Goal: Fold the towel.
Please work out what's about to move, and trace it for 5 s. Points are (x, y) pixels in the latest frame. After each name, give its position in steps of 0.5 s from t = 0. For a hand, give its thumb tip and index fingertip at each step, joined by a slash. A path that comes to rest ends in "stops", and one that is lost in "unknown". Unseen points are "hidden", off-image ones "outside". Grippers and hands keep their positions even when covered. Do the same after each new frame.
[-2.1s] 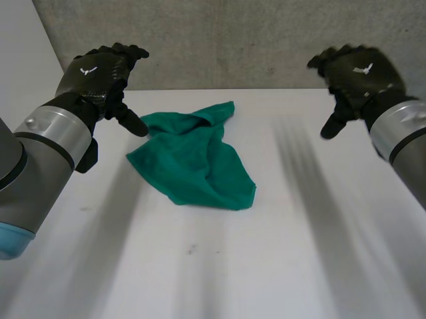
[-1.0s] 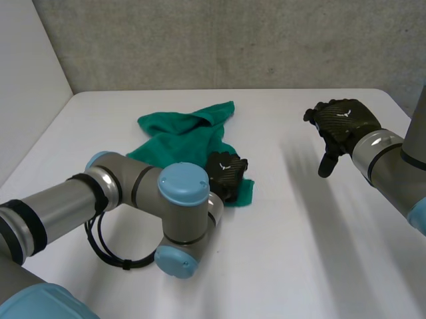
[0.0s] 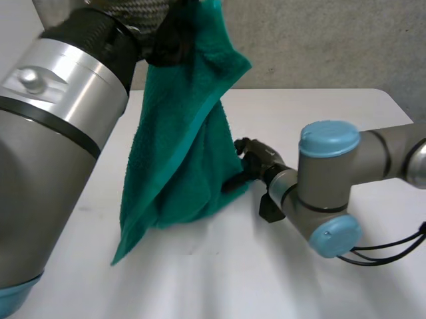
green towel: (181, 136) (215, 163) (245, 187) (257, 198) (265, 206) (261, 205) (256, 207) (253, 210) (255, 211) (256, 211) (255, 199)
left robot hand: (178, 56)/(192, 20) (162, 136)/(171, 107) (151, 200)/(156, 178) (158, 208)/(163, 184) (163, 213)/(168, 189) (159, 211)/(164, 186) (159, 212)/(164, 179) (161, 224)/(167, 161) (175, 259)/(179, 199) (152, 276)/(163, 217) (138, 239)/(144, 213)
right robot hand: (224, 189)/(237, 149) (270, 173)/(267, 143) (306, 158)/(291, 137) (299, 150)/(286, 131) (298, 156)/(283, 132) (314, 210)/(295, 162) (322, 224)/(317, 202) (326, 201)/(329, 176) (341, 194)/(331, 172) (342, 201)/(329, 178) (345, 199)/(330, 175)

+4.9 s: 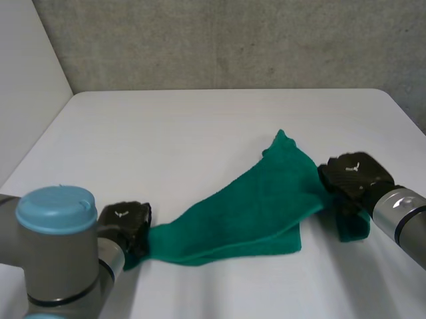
green towel: (256, 211) (251, 147) (246, 84) (242, 70) (240, 131) (238, 168) (238, 171) (238, 171) (236, 167) (240, 176) (244, 185)
left robot hand: (142, 253)/(148, 227) (125, 181)/(130, 156) (109, 110)/(112, 84) (100, 91)/(103, 67) (103, 153)/(106, 131) (101, 187)/(104, 169) (93, 182)/(95, 165) (94, 184)/(97, 167) (96, 187)/(99, 169) (105, 184)/(109, 165) (114, 181)/(118, 160)
right robot hand: (342, 211)/(326, 187) (359, 150)/(345, 128) (376, 90)/(363, 68) (378, 86)/(367, 61) (359, 167)/(349, 133) (348, 218)/(338, 180) (350, 222)/(337, 188) (348, 219)/(338, 187) (352, 192)/(343, 172) (363, 188)/(354, 168) (375, 183)/(365, 164)

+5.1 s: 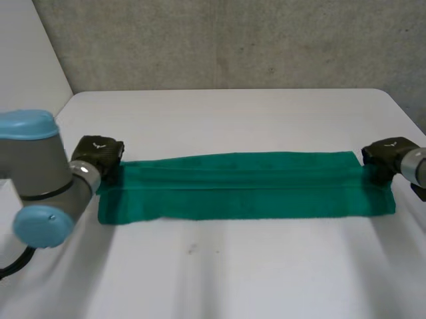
green towel: (245, 187) (245, 184) (245, 184) (250, 183) (258, 184) (256, 186) (238, 191) (234, 191) (258, 188) (261, 188) (254, 189)
left robot hand: (116, 181)/(120, 159) (132, 179)/(138, 148) (137, 170)/(145, 123) (134, 159)/(142, 112) (129, 186)/(139, 134) (126, 201)/(136, 145) (124, 199)/(132, 140) (156, 197)/(168, 136) (161, 205)/(177, 143) (159, 212)/(175, 150) (159, 209)/(175, 145)
right robot hand: (377, 182)/(367, 163) (358, 176)/(348, 148) (353, 168)/(343, 127) (362, 155)/(357, 116) (388, 174)/(382, 150) (356, 190)/(342, 172) (238, 200)/(205, 176) (279, 225)/(254, 188) (324, 200)/(306, 161) (330, 208)/(313, 167) (312, 191)/(294, 164)

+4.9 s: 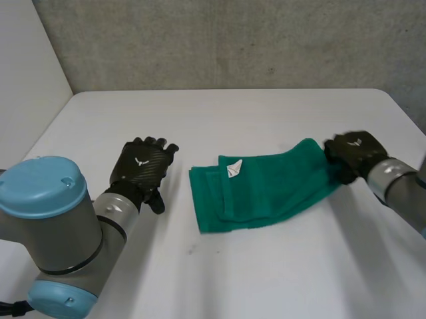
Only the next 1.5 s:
green towel: (261, 187) (235, 193) (235, 194) (233, 197)
left robot hand: (160, 211)/(176, 148) (170, 203)/(184, 139) (219, 209)/(228, 150) (202, 227)/(206, 170)
right robot hand: (342, 181)/(328, 157) (232, 217)/(203, 181) (268, 209)/(247, 158) (269, 219)/(248, 172)

